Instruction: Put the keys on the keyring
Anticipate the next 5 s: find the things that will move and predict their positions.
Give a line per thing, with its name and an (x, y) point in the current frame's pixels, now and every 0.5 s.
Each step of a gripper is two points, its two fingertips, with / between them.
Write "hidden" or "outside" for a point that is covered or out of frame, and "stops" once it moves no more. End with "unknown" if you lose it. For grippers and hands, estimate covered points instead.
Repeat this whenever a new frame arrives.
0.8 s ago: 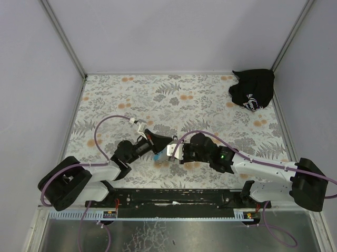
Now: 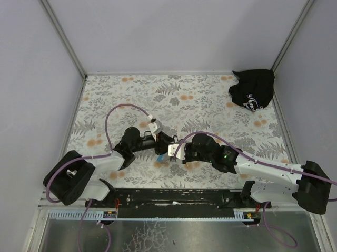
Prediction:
large keyring with blue handle: (169, 151) (169, 152) (170, 153) (171, 155) (172, 155) (172, 155) (172, 155) (172, 154) (168, 152) (169, 144) (176, 143)
robot's left gripper: (175, 140)/(177, 145) (177, 144)/(178, 149) (180, 148)/(180, 153) (180, 150)/(180, 154) (181, 151)/(181, 151) (179, 147)/(179, 147) (176, 144)/(176, 144) (173, 142)/(173, 142) (171, 138)/(171, 138) (170, 132)/(170, 132) (183, 127)/(183, 127)
robot's right gripper: (179, 148)/(179, 148) (180, 148)/(180, 148) (180, 149)/(180, 149) (180, 149)/(180, 149) (181, 149)/(181, 149) (182, 148)/(182, 148) (180, 145)/(180, 145) (179, 142)/(179, 142) (177, 140)/(177, 140) (183, 139)/(191, 129) (192, 141)/(209, 129)

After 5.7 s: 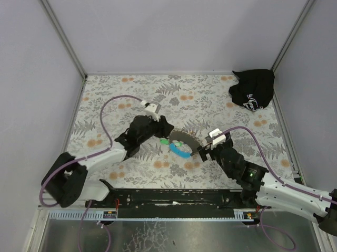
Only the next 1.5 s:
robot's left gripper: (167, 124)/(173, 126) (130, 123)/(145, 122) (118, 130)/(133, 125) (120, 132)/(135, 128)
robot's right gripper: (200, 144)/(217, 134) (208, 141)/(227, 134) (212, 142)/(231, 136) (212, 142)/(231, 136)

